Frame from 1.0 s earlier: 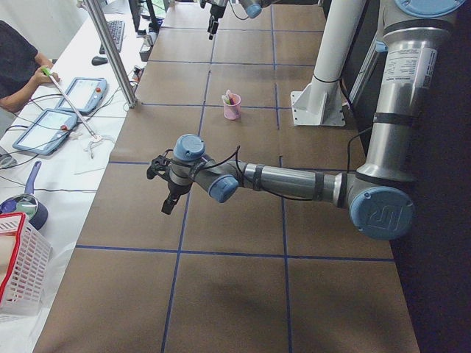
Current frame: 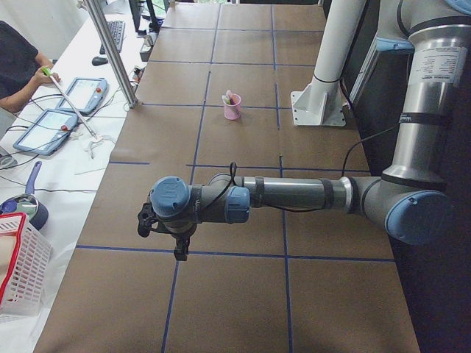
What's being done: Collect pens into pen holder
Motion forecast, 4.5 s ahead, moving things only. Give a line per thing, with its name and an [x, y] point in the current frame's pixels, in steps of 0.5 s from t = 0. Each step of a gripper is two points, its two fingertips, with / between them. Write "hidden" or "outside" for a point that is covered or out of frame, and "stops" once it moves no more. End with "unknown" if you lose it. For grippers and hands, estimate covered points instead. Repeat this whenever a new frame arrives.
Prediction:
robot's left gripper: [186, 253]/[190, 225] [200, 271]/[203, 243] [209, 280]/[213, 251] [210, 259]/[215, 233] [215, 247]/[220, 221] [219, 248]/[223, 223] [217, 249]/[221, 223] [215, 251]/[219, 225] [214, 250]/[218, 224] [212, 246]/[216, 220]
robot's right gripper: [229, 4]/outside [235, 4]/outside stops

